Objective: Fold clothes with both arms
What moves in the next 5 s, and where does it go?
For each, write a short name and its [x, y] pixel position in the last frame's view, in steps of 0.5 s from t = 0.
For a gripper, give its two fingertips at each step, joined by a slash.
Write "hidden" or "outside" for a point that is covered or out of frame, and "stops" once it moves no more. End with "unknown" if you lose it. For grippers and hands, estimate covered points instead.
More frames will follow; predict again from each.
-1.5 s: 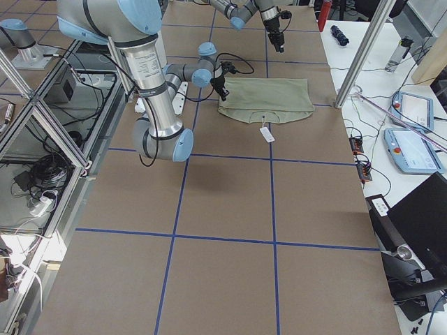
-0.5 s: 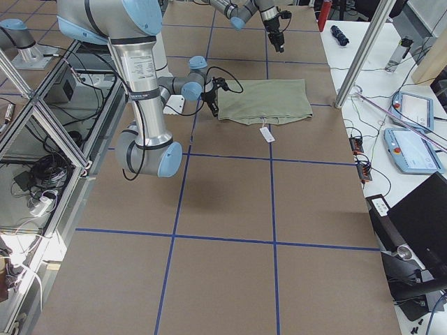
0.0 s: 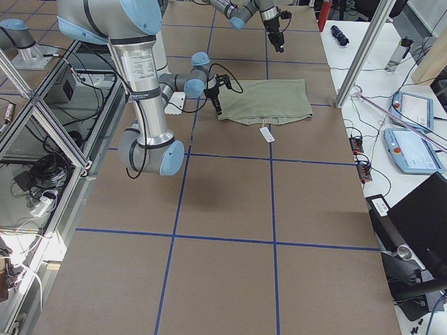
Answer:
robot's left gripper: [278, 53]/[282, 53] [278, 53]/[282, 53] [278, 53]/[282, 53] [278, 53]/[282, 54] [278, 53]/[282, 53] [278, 53]/[282, 53] [278, 53]/[282, 53] [272, 55]/[276, 55] [248, 62]/[253, 62] [225, 74]/[230, 75] [212, 80]/[216, 82]
robot's right gripper: [218, 109]/[220, 115] [223, 108]/[219, 115] [230, 106]/[222, 114] [233, 106]/[223, 115] [231, 108]/[222, 117] [228, 112]/[224, 115] [227, 111]/[226, 112] [226, 107]/[225, 107] [217, 106]/[216, 107] [213, 108]/[213, 108] [213, 108]/[213, 108]

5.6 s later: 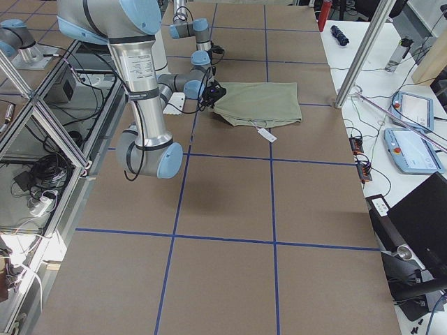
olive green shirt: [258, 104] [252, 104] [245, 105] [245, 105] [250, 105] [256, 106] stops
robot's left gripper: [209, 82]/[212, 84] [211, 82]/[211, 82] [207, 77]/[208, 77] [201, 67]/[202, 67] [232, 62]/[233, 62] [259, 66]/[260, 66] [275, 75]/[277, 75] [288, 70]/[292, 71] [286, 61]/[289, 62] [286, 53]/[290, 53] [286, 52]/[289, 52]
robot's right gripper: [213, 108]/[213, 108] [213, 107]/[213, 108] [205, 106]/[205, 106] [201, 102]/[200, 102] [228, 99]/[228, 99] [258, 103]/[258, 104] [272, 113]/[271, 113] [290, 114]/[285, 122] [287, 111]/[281, 123] [266, 107]/[264, 112] [256, 108]/[256, 108]

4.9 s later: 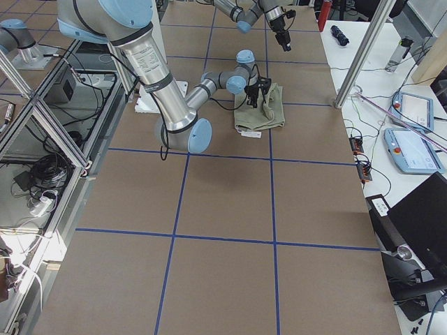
robot's left gripper: [286, 52]/[289, 52] [286, 52]/[289, 51] [286, 51]/[289, 51] [282, 48]/[284, 49] [278, 31]/[277, 33] [273, 5]/[271, 9] outside outside stops
robot's right gripper: [255, 108]/[255, 108] [273, 111]/[273, 111] [300, 118]/[300, 119] [305, 136]/[305, 136] [309, 159]/[309, 166] [297, 164]/[301, 184] [280, 176]/[283, 196] [267, 181]/[269, 202] [266, 182]/[267, 203] [260, 187]/[260, 210] [258, 189]/[257, 212]

